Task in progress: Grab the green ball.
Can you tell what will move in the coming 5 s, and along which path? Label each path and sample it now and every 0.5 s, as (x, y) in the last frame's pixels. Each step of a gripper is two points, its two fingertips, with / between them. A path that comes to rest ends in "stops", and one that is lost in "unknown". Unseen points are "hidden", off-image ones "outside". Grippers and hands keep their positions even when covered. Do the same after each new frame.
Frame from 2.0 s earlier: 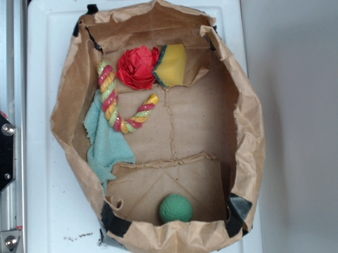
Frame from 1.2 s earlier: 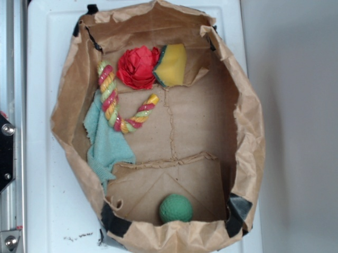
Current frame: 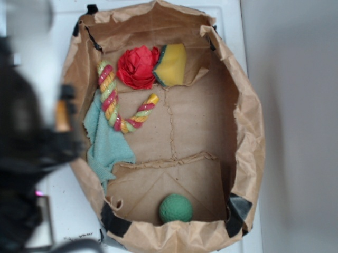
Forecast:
robot's right gripper: (62, 117)/(68, 205) (157, 96)/(148, 171) (168, 81)/(143, 145) (170, 82)/(145, 145) (204, 110)/(160, 161) (185, 158)/(131, 192) (176, 177)/(120, 207) (209, 184)/(152, 215) (219, 127)/(164, 160) (214, 125)/(162, 152) (192, 166)/(139, 183)

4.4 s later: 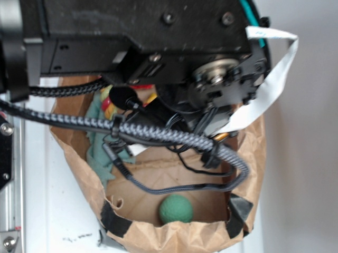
robot's right gripper: (216, 114)/(165, 144) (193, 164)/(140, 182) (192, 166)/(139, 183) (199, 166)/(149, 183) (206, 185)/(156, 198) (202, 201)/(150, 210) (197, 217)/(145, 221) (197, 224)/(146, 229) (199, 233)/(149, 240) (199, 235)/(150, 244) (205, 235)/(155, 248)

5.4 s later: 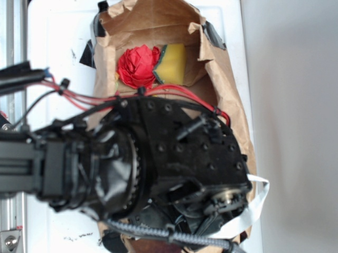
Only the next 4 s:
robot's right gripper: (205, 234)/(155, 247) (207, 235)/(158, 249) (211, 235)/(164, 250) (211, 235)/(166, 250) (204, 237)/(172, 247) (201, 237)/(175, 245) (192, 207)/(168, 220) (175, 133)/(161, 157) (168, 105)/(162, 134)

